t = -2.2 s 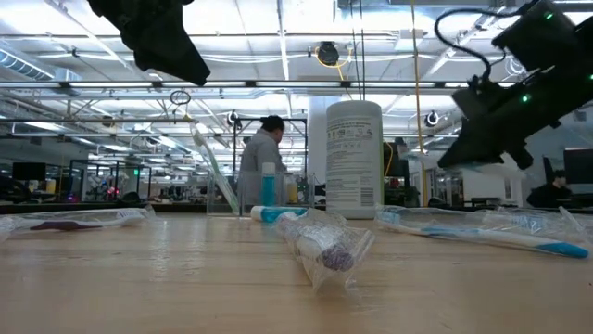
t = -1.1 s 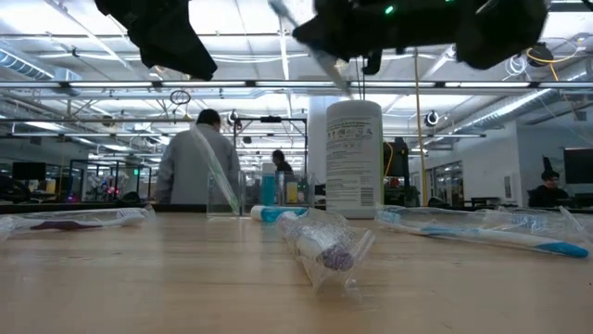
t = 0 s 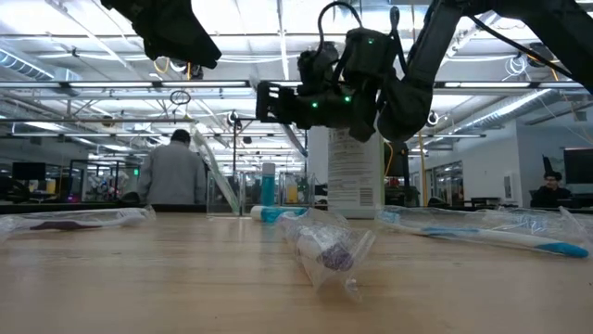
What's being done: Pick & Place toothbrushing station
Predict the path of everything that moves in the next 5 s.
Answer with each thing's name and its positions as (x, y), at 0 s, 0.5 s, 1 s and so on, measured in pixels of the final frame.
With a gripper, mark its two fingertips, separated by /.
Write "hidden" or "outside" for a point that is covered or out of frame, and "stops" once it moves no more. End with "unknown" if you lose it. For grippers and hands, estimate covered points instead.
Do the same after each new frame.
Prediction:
wrapped blue toothbrush: (280, 118) (281, 121) (308, 132) (329, 148) (340, 151) (331, 137) (312, 126) (295, 124) (292, 124) (281, 111) (282, 131)
white wipes canister: (356, 160) (358, 160) (359, 160) (359, 160) (368, 160) (376, 162) stops
robot's left gripper: (217, 65)/(220, 56) (217, 65)/(220, 56) (214, 68)/(217, 60) (214, 68)/(217, 60) (214, 68)/(217, 60) (214, 68)/(217, 60) (217, 64)/(221, 55) (220, 61)/(224, 52) (236, 34)/(240, 24) (246, 21)/(251, 12) (244, 27)/(249, 19)
robot's right gripper: (274, 108)/(276, 108) (276, 111)/(278, 111) (304, 125)/(306, 124) (329, 138)/(331, 137) (341, 142)/(343, 141) (340, 138)/(342, 138) (295, 103)/(297, 104) (289, 112)/(290, 113) (288, 115)/(290, 116) (276, 104)/(278, 105) (277, 131)/(279, 131)

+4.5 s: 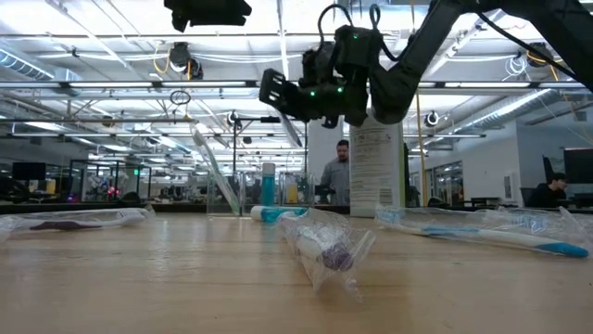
wrapped blue toothbrush: (281, 111) (282, 131) (283, 151) (284, 171) (284, 172) (286, 172) (288, 174) stops
robot's left gripper: (246, 21)/(251, 12) (244, 27)/(249, 19) (243, 31)/(248, 23) (241, 35)/(246, 26) (242, 34)/(247, 26) (244, 27)/(249, 18) (244, 27)/(249, 18) (243, 31)/(248, 23) (236, 45)/(241, 37) (182, 72)/(181, 56) (145, 122)/(148, 114)
robot's right gripper: (276, 104)/(278, 105) (277, 131)/(279, 131) (284, 147)/(291, 148) (272, 144)/(286, 142) (262, 106)/(277, 108) (265, 134)/(278, 137) (275, 145)/(279, 146) (282, 151)/(283, 151) (277, 152)/(287, 152) (301, 133)/(313, 133) (350, 136)/(360, 137)

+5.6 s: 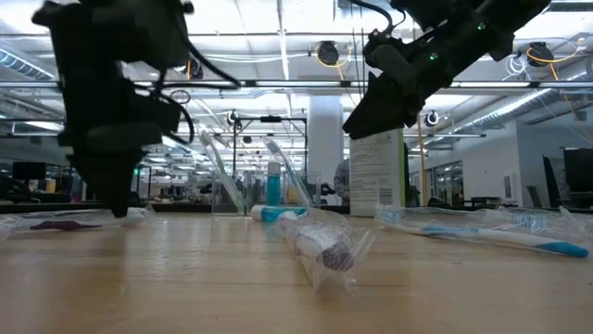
wrapped purple toothbrush: (79, 220) (81, 218) (174, 121) (226, 71) (218, 121) (215, 144) (216, 150) (216, 156) stops
robot's left gripper: (108, 210)/(115, 215) (118, 220)/(119, 221) (215, 78)/(216, 77) (229, 34)/(230, 34) (219, 89)/(219, 88) (212, 112)/(212, 111) (207, 115)/(217, 111) (201, 61)/(209, 50) (198, 58)/(203, 46) stops
robot's right gripper: (346, 129)/(352, 136) (345, 128)/(352, 135) (345, 128)/(351, 135) (345, 129)/(351, 135) (345, 129)/(351, 135) (343, 126)/(349, 132) (336, 116)/(342, 123) (315, 130)/(322, 136) (288, 185)/(302, 186) (294, 224)/(309, 222) (293, 227)/(302, 226)

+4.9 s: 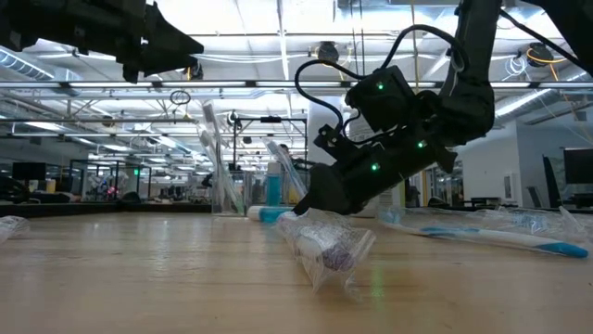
small blue mouthwash bottle: (276, 214) (268, 200) (245, 138) (231, 109) (231, 109) (231, 109) (231, 110) (231, 111) (232, 107) (235, 88) (255, 83)
robot's left gripper: (198, 59)/(203, 47) (203, 49)/(202, 30) (196, 81)/(197, 56) (198, 113)/(203, 90) (205, 110)/(210, 86) (205, 112)/(210, 88) (217, 119)/(223, 96) (221, 114)/(224, 96) (221, 112)/(224, 98) (228, 85)/(230, 72) (248, 71)/(253, 65)
robot's right gripper: (293, 227)/(302, 225) (281, 207)/(288, 204) (264, 148)/(268, 132) (248, 126)/(254, 111) (247, 125)/(254, 111) (247, 124)/(254, 110) (247, 124)/(254, 110) (247, 126)/(254, 112) (248, 130)/(256, 116) (255, 103)/(267, 92) (325, 79)/(330, 80)

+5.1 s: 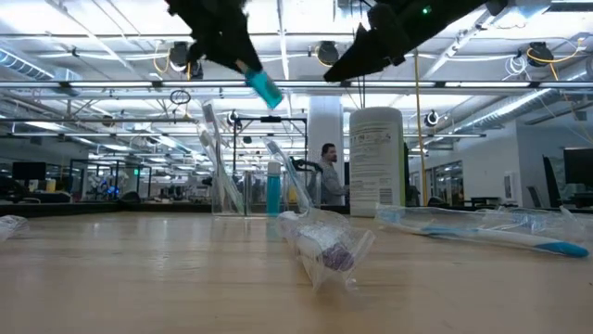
small blue mouthwash bottle: (259, 82) (260, 135) (255, 169) (255, 186) stops
wrapped blue and white toothbrush: (483, 233) (483, 233) (483, 233) (483, 233) (483, 233) (483, 233) (483, 233) (467, 231) (442, 229) (416, 163) (389, 96)
robot's left gripper: (256, 78)/(261, 74) (261, 127)/(266, 127) (256, 154)/(260, 154) (250, 168)/(259, 171) (251, 154)/(261, 157) (250, 83)/(257, 77) (233, 82)/(238, 69) (243, 78)/(247, 65) (245, 76)/(248, 63) (241, 78)/(241, 63) (228, 56)/(224, 34)
robot's right gripper: (326, 77)/(332, 79) (335, 95)/(339, 94) (342, 108)/(344, 105) (342, 108)/(344, 105) (342, 107)/(344, 105) (358, 116)/(359, 127) (420, 177)/(422, 187) (410, 235)/(418, 240) (405, 253)/(407, 253) (370, 211)/(370, 211) (348, 70)/(348, 70)

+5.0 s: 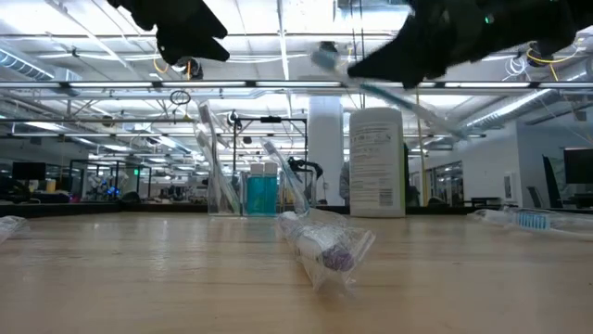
wrapped blue and white toothbrush: (389, 96) (334, 82) (278, 68) (282, 133) (294, 164) (299, 172) stops
robot's left gripper: (228, 56)/(224, 34) (207, 19)/outside (202, 12)/outside (202, 12)/outside (201, 13)/outside (201, 13)/outside (146, 48)/(142, 11) outside outside outside outside
robot's right gripper: (348, 70)/(348, 70) outside (271, 45)/(271, 45) (272, 112)/(272, 112) (292, 148)/(292, 148) (293, 156)/(293, 156) (288, 143)/(299, 138) (282, 92)/(295, 88) (281, 79)/(294, 76) stops

